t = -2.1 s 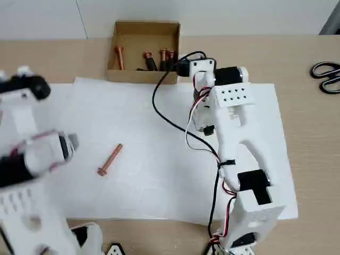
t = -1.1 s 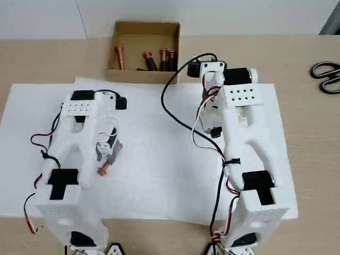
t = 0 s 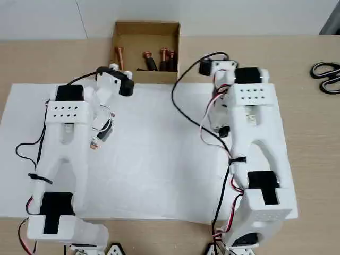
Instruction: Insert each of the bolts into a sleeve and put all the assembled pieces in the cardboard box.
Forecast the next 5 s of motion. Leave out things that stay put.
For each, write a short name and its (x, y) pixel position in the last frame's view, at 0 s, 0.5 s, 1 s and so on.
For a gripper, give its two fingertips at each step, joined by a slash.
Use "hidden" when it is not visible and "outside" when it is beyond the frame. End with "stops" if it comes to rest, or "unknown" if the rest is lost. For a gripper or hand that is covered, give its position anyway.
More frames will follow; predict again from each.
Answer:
copper bolt: (103, 132) (111, 123) (128, 126) (128, 129) stops
black sleeve: (224, 130) (242, 129) (248, 126) (248, 126) (248, 126) (248, 127) (247, 129) (246, 130) (244, 130) stops
left gripper: (97, 137)/(104, 141) (102, 122)/(104, 129) (119, 124)/(120, 131) (114, 116)/(116, 127) (99, 115)/(117, 121) (93, 118)/(114, 118) (90, 122)/(110, 115) (93, 127)/(110, 115) (103, 131)/(118, 120) (113, 136)/(126, 124) (116, 135)/(127, 126)
right gripper: (218, 130)/(229, 127) (236, 127)/(248, 127) (242, 124)/(254, 125) (242, 124)/(254, 125) (242, 124)/(254, 125) (242, 125)/(254, 126) (241, 127)/(253, 128) (240, 127)/(252, 128) (238, 127)/(250, 128) stops

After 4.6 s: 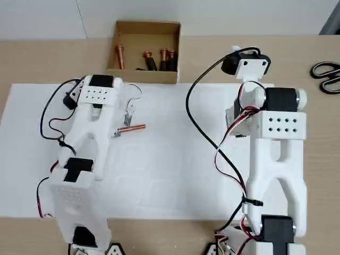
copper bolt: (127, 129) (127, 131) (127, 132) (114, 126) (114, 138) (115, 138) (113, 137) (106, 126) (97, 112) (91, 98) (105, 110)
black sleeve: (241, 130) (241, 130) (241, 130) (241, 130) (241, 130) (241, 130) (241, 130) (239, 124) (237, 117) (226, 116) (208, 127)
left gripper: (115, 137)/(128, 125) (117, 135)/(127, 126) (118, 134)/(125, 127) (110, 121)/(118, 122) (112, 131)/(120, 133) (111, 131)/(119, 134) (109, 131)/(118, 133) (101, 118)/(110, 120) (92, 102)/(101, 103) (87, 92)/(97, 92) (101, 109)/(111, 108)
right gripper: (235, 127)/(247, 128) (235, 127)/(247, 128) (235, 127)/(247, 128) (235, 127)/(247, 128) (235, 127)/(247, 128) (235, 127)/(247, 128) (235, 127)/(247, 128) (234, 124)/(245, 123) (231, 120)/(243, 118) (220, 121)/(232, 117) (202, 131)/(214, 127)

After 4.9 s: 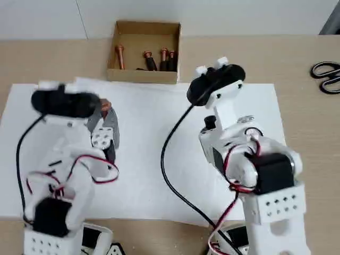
copper bolt: (105, 109) (108, 113) (131, 99) (153, 101) (161, 109) (164, 115) (166, 120) (167, 125) (166, 134) (167, 139) (170, 146)
black sleeve: (210, 124) (197, 138) (180, 145) (173, 150) stops
left gripper: (100, 108)/(110, 107) (105, 112)/(114, 109) (127, 98)/(138, 97) (150, 101)/(161, 99) (157, 109)/(168, 108) (160, 115)/(171, 114) (162, 120)/(173, 119) (162, 125)/(173, 124) (162, 134)/(173, 134) (163, 139)/(174, 139) (162, 136)/(178, 145)
right gripper: (205, 129)/(216, 124) (192, 139)/(203, 135) (175, 148)/(186, 143) (168, 153)/(178, 148) stops

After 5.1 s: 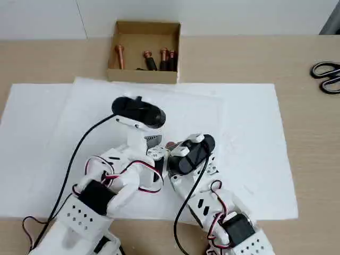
copper bolt: (171, 148) (183, 144) (184, 97) (170, 77) (152, 67) (138, 59) (136, 59) stops
black sleeve: (172, 152) (183, 148) (185, 101) (171, 81) (155, 71) (141, 63) stops
left gripper: (161, 136)/(179, 146) (88, 138)/(115, 139) (62, 143)/(94, 142) (60, 146)/(92, 145) (61, 147)/(93, 147) (61, 147)/(93, 147) (57, 141)/(89, 140) (47, 142)/(82, 141) (40, 157)/(78, 152) (47, 143)/(83, 137) (66, 144)/(96, 141)
right gripper: (168, 155)/(177, 149) (178, 150)/(188, 145) (179, 103)/(190, 99) (165, 83)/(176, 79) (149, 73)/(160, 68) (137, 59)/(150, 53) (146, 31)/(169, 23) (186, 8)/(223, 0) (257, 17)/(307, 15) (254, 94)/(301, 89) (234, 132)/(267, 129)

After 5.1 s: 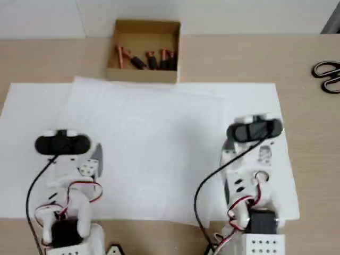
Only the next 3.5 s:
left gripper: (70, 145)/(99, 143) (88, 146)/(115, 148) (90, 147)/(118, 150) stops
right gripper: (229, 138)/(259, 135) (225, 146)/(254, 144) (225, 151)/(252, 151) (225, 153)/(252, 155) stops

